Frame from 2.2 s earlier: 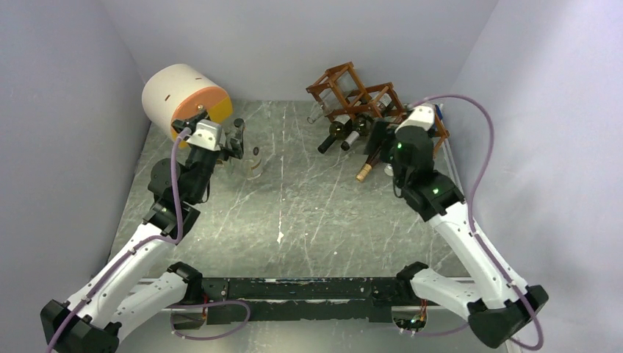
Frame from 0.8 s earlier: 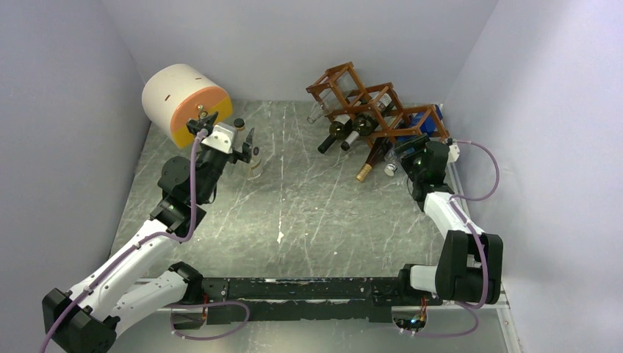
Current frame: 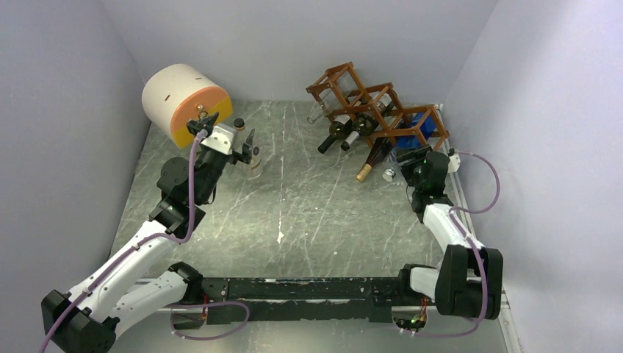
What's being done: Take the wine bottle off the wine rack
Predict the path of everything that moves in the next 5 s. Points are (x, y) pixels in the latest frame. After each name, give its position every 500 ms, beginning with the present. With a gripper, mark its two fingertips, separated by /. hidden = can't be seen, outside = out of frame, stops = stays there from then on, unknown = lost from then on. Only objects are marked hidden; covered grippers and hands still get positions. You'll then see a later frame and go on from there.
blue square glass bottle: (411, 139) (408, 145) (405, 148) (403, 152) (400, 160) (397, 168) (388, 176) (367, 189) (351, 204) (335, 217) (332, 223)
robot's left gripper: (220, 113)/(254, 129) (222, 113)/(255, 130) (227, 115)/(260, 132) (232, 116)/(263, 134) (234, 117)/(266, 136) (237, 117)/(268, 136) (245, 119)/(275, 139) (287, 141)/(302, 175) (324, 189)/(323, 224) (334, 204)/(329, 237) (338, 209)/(333, 240)
robot's right gripper: (398, 150)/(405, 164) (396, 158)/(401, 172) (393, 160)/(397, 175) (390, 164)/(394, 178) (391, 169)/(392, 183) (390, 177)/(392, 192) (382, 187)/(385, 202) (371, 198)/(375, 213) (358, 209)/(364, 222) (341, 219)/(351, 229) (329, 220)/(340, 228)

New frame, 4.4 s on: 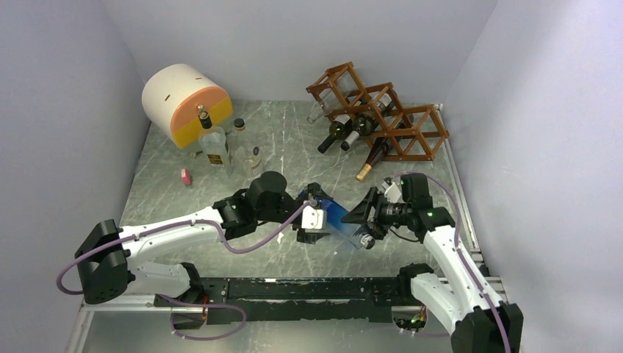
blue square glass bottle: (336, 216) (332, 223) (327, 226) (311, 221) (274, 202) (227, 174) (202, 169) stops
robot's left gripper: (333, 201)/(330, 234) (338, 210)/(332, 241) (336, 214)/(332, 237) (326, 207)/(326, 229) (286, 183)/(299, 201) (207, 154)/(228, 155) (179, 154)/(199, 151) (180, 149)/(210, 147) (177, 138)/(210, 139) (234, 129)/(260, 151) (249, 144)/(272, 170)
robot's right gripper: (343, 220)/(352, 230) (331, 220)/(341, 227) (326, 222)/(337, 228) (331, 200)/(351, 200) (361, 170)/(388, 171) (359, 169)/(387, 171) (359, 171)/(387, 174) (354, 173)/(381, 176) (353, 174)/(381, 178) (342, 146)/(368, 156) (341, 133)/(361, 145)

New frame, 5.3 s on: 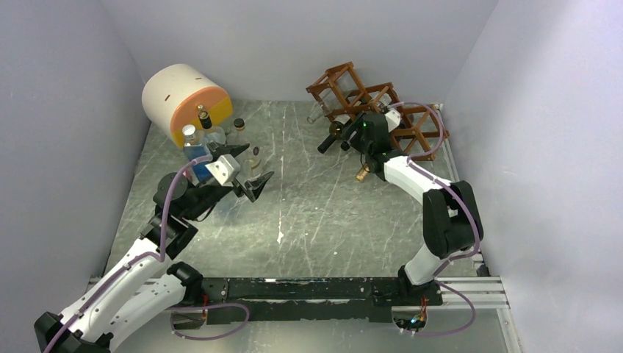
green wine bottle with brown label: (366, 122) (367, 122) (366, 124) (364, 130) (362, 144) (359, 157) (349, 176) (335, 195) (330, 209) (327, 212) (300, 209)
robot's left gripper: (250, 145)/(273, 171) (250, 145)/(272, 171) (250, 145)/(273, 170) (251, 145)/(273, 171) (251, 145)/(274, 171) (253, 147)/(275, 172) (271, 160)/(287, 190) (317, 196)/(316, 229) (336, 202)/(327, 232) (338, 207)/(331, 230) (313, 203)/(316, 228)
robot's right gripper: (345, 130)/(360, 141) (347, 131)/(356, 138) (350, 137)/(356, 143) (350, 149)/(355, 155) (349, 166)/(354, 171) (349, 182)/(353, 187) (348, 199)/(352, 204) (340, 220)/(346, 223) (339, 234)/(344, 236) (341, 237)/(347, 239) (345, 189)/(366, 188)

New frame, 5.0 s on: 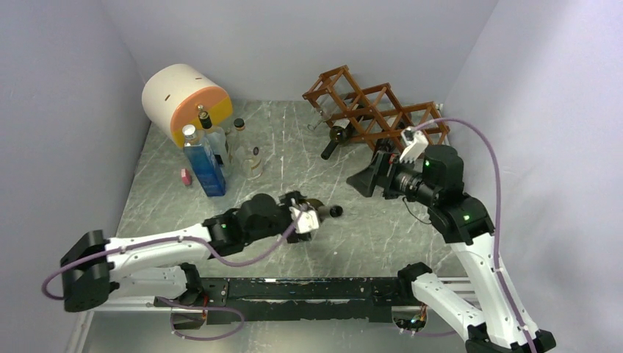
green wine bottle with brown label: (297, 209) (245, 178) (240, 180) (236, 184) stops
brown wine bottle with gold foil: (386, 145) (386, 145) (386, 145) (386, 145) (386, 145) (386, 145) (386, 145) (385, 146) (384, 148) (380, 159) (375, 175)
robot's left gripper: (306, 197)/(313, 223) (235, 161)/(259, 170) (227, 167)/(250, 170) (222, 168)/(251, 170) (213, 157)/(242, 160) (195, 149)/(228, 159) (211, 153)/(240, 173) (200, 163)/(230, 185) (196, 158)/(227, 179) (224, 143)/(251, 158) (269, 146)/(288, 166)
robot's right gripper: (348, 179)/(371, 179) (356, 170)/(382, 173) (357, 173)/(383, 176) (356, 176)/(381, 179) (358, 184)/(384, 189) (363, 176)/(390, 184) (362, 166)/(380, 176) (364, 160)/(375, 168) (365, 167)/(372, 172) (362, 183)/(368, 188) (361, 200)/(367, 204)

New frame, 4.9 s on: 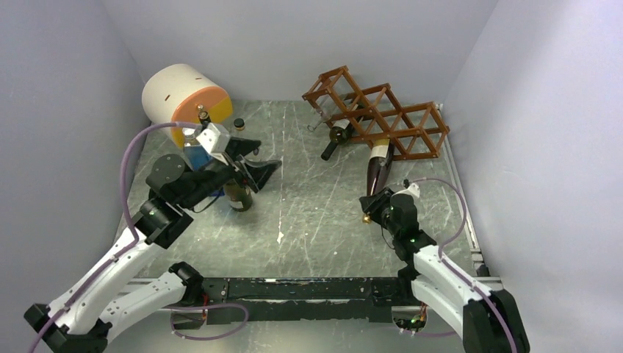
brown wine bottle with gold foil: (378, 173) (356, 191) (352, 200) (342, 200) (340, 209) (335, 212) (314, 213) (292, 204) (284, 198) (280, 198) (277, 199)
robot's left gripper: (261, 142)/(280, 161) (305, 167)/(323, 191) (319, 174)/(330, 207) (343, 196)/(344, 227) (359, 199)/(359, 227) (358, 203)/(359, 224) (340, 199)/(346, 219) (296, 175)/(312, 188) (285, 172)/(302, 182) (278, 171)/(304, 188) (279, 173)/(303, 192)
robot's right gripper: (361, 198)/(368, 202) (353, 220)/(359, 223) (354, 226)/(362, 230) (352, 223)/(360, 226) (351, 227)/(359, 228) (352, 227)/(360, 228) (337, 195)/(356, 193) (345, 156)/(371, 154) (335, 153)/(359, 157) (330, 142)/(351, 152) (320, 144)/(338, 156)

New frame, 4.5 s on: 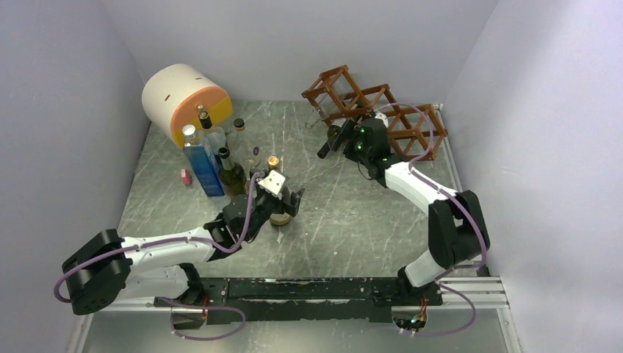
dark wine bottle with cream label: (341, 128) (341, 128) (341, 128) (338, 129) (336, 142) (335, 160) (358, 170) (356, 190) (352, 203) stops
robot's left gripper: (278, 171)/(304, 188) (279, 173)/(303, 192) (270, 166)/(295, 186) (265, 155)/(292, 175) (264, 149)/(291, 170) (264, 130)/(293, 154) (320, 136)/(338, 173) (350, 185)/(347, 218) (368, 197)/(355, 223) (369, 200)/(360, 223) (358, 189)/(362, 216)
robot's right gripper: (329, 142)/(350, 152) (320, 144)/(338, 156) (318, 139)/(331, 149) (319, 147)/(325, 152) (321, 165)/(327, 169) (328, 191)/(334, 194) (349, 201)/(356, 204) (357, 224)/(363, 226) (359, 241)/(365, 242) (360, 239)/(371, 239) (375, 185)/(403, 184)

